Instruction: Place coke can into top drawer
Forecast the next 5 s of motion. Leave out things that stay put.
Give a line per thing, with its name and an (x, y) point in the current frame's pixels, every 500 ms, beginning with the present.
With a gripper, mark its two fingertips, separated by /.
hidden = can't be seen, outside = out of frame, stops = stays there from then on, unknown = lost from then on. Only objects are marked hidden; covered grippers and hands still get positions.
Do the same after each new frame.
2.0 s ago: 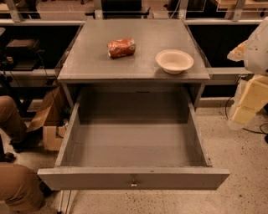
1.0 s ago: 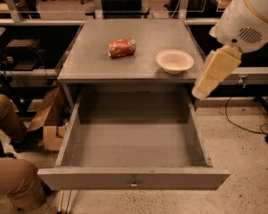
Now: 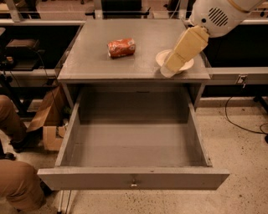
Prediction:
yellow-fingered robot gripper: (165, 74)/(187, 22) (148, 70)/(175, 24) (136, 66)/(165, 25) (127, 63)/(157, 26) (118, 59)/(148, 26) (103, 59)/(137, 31) (88, 59)/(125, 35) (91, 54)/(130, 35) (94, 48)/(136, 34) (96, 44)/(139, 35) (98, 45)/(138, 36)

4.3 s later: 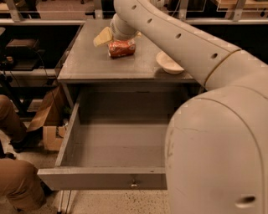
red coke can: (121, 48) (121, 48) (121, 48) (121, 48) (122, 48) (123, 47) (124, 45) (125, 43) (126, 43) (123, 46) (124, 50)
yellow-fingered robot gripper: (95, 44)/(140, 34) (98, 45)/(139, 36) (100, 45)/(137, 37) (101, 46)/(136, 39) (103, 49)/(133, 42) (105, 47)/(131, 41) (106, 45)/(129, 39) (106, 42)/(130, 37) (105, 44)/(130, 38) (102, 48)/(126, 40) (103, 52)/(127, 43)

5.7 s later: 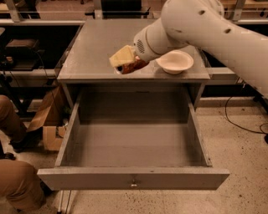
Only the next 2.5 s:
red coke can: (132, 62) (141, 81) (147, 99) (148, 112) (150, 120) (150, 125)
yellow-fingered robot gripper: (112, 64)/(135, 55) (122, 82)/(143, 74) (130, 102)/(149, 92) (132, 115)/(150, 106) (134, 122)/(152, 114) (135, 127)/(152, 119)

